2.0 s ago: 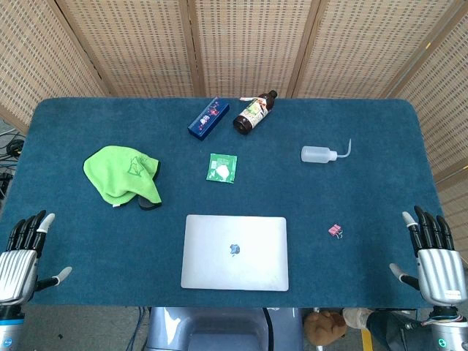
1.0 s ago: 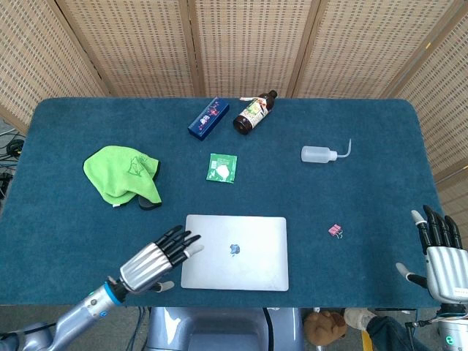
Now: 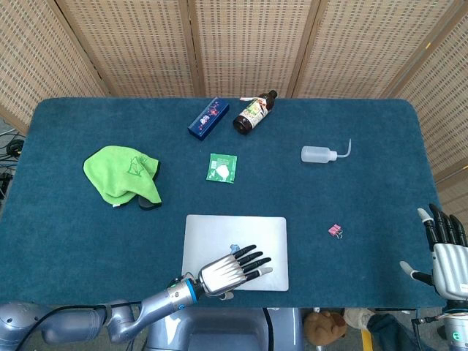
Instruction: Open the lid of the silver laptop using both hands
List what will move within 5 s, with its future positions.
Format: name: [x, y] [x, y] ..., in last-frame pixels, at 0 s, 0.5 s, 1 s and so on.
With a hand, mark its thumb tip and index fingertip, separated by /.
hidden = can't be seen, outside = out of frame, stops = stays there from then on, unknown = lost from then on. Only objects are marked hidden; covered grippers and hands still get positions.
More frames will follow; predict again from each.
silver laptop: [235, 252] [235, 252] [237, 248] [238, 242] [237, 225] [236, 215] [234, 213] stops
left robot hand: [233, 295]/[272, 269] [235, 293]/[273, 265] [238, 287]/[272, 263] [240, 281]/[271, 259] [241, 257]/[268, 232] [240, 239]/[265, 212] [237, 234]/[260, 206] [236, 231]/[258, 201] [235, 228]/[257, 197] [235, 226]/[256, 194] [226, 216]/[246, 183]
right robot hand: [401, 263]/[419, 209] [403, 263]/[422, 209] [404, 263]/[423, 209] [404, 263]/[423, 209] [391, 267]/[401, 214] [359, 267]/[352, 228] [325, 261]/[311, 246] [305, 257]/[292, 248] [293, 257]/[281, 247] [287, 259]/[274, 248] [287, 260]/[274, 249]

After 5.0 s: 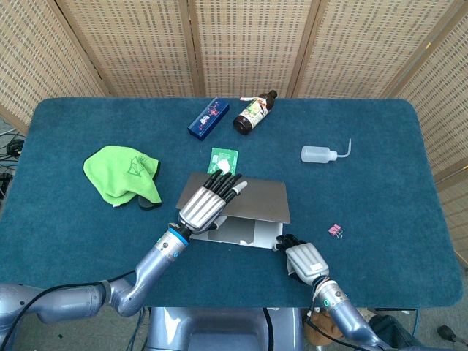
silver laptop: [233, 210] [234, 210] [234, 209] [234, 209] [234, 207] [235, 202] [235, 199] [236, 194] [237, 191] stops
left robot hand: [226, 216]/[246, 183] [216, 193]/[235, 158] [212, 178]/[226, 143] [211, 177]/[224, 140] [209, 171]/[221, 135] [206, 162]/[218, 124] [208, 156]/[222, 116] [205, 147]/[218, 110] [201, 140]/[213, 104] [197, 138]/[210, 102] [187, 137]/[203, 99]
right robot hand: [287, 260]/[274, 249] [290, 261]/[276, 250] [288, 261]/[274, 251] [283, 262]/[269, 252] [282, 263]/[268, 253] [282, 264]/[269, 254] [282, 264]/[268, 254] [282, 264]/[268, 254] [285, 263]/[271, 253] [286, 262]/[272, 252] [296, 245]/[280, 231]

